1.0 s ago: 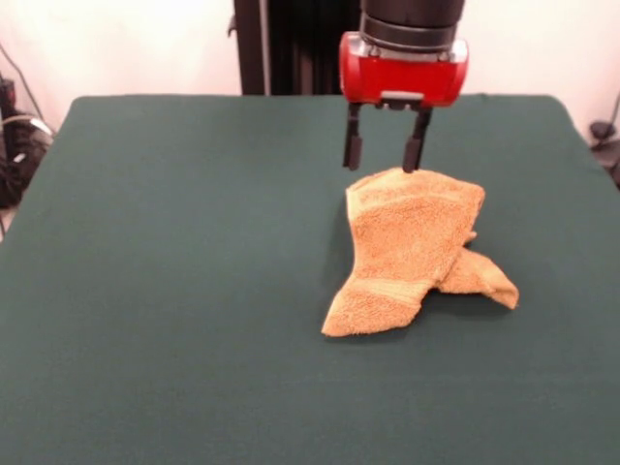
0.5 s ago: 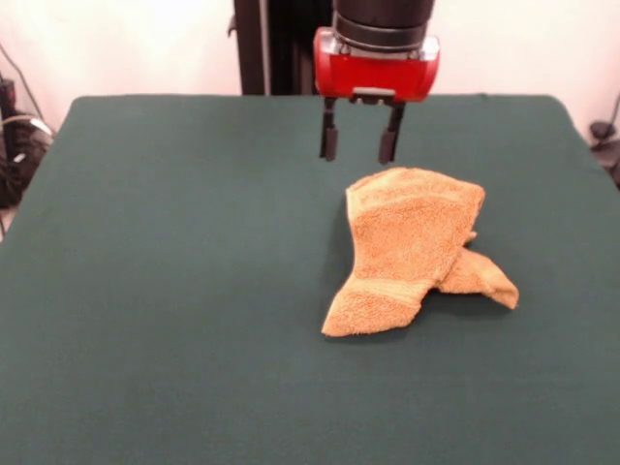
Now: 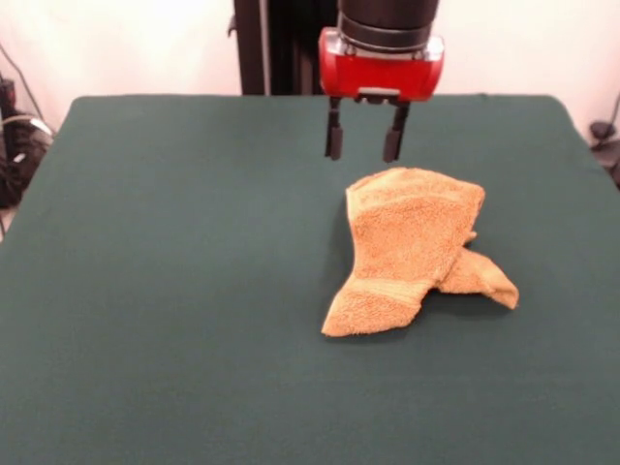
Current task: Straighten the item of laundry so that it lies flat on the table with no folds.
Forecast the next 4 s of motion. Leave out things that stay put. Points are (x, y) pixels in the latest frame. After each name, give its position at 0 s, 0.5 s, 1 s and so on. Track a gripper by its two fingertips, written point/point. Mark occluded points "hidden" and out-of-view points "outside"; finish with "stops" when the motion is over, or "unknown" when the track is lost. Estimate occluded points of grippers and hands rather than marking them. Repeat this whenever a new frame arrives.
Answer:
orange towel: (411, 254) (411, 254) (410, 256) (415, 262) (415, 265) (414, 266) (401, 258) (306, 264) (154, 280)
red two-finger gripper: (333, 159)/(390, 162) (373, 169)/(427, 171) (374, 211)/(425, 208) (387, 236)/(436, 232) (397, 249)/(426, 245) (399, 250)/(421, 246) (371, 211)/(395, 209) (262, 184)/(290, 182) (89, 206)/(116, 210)

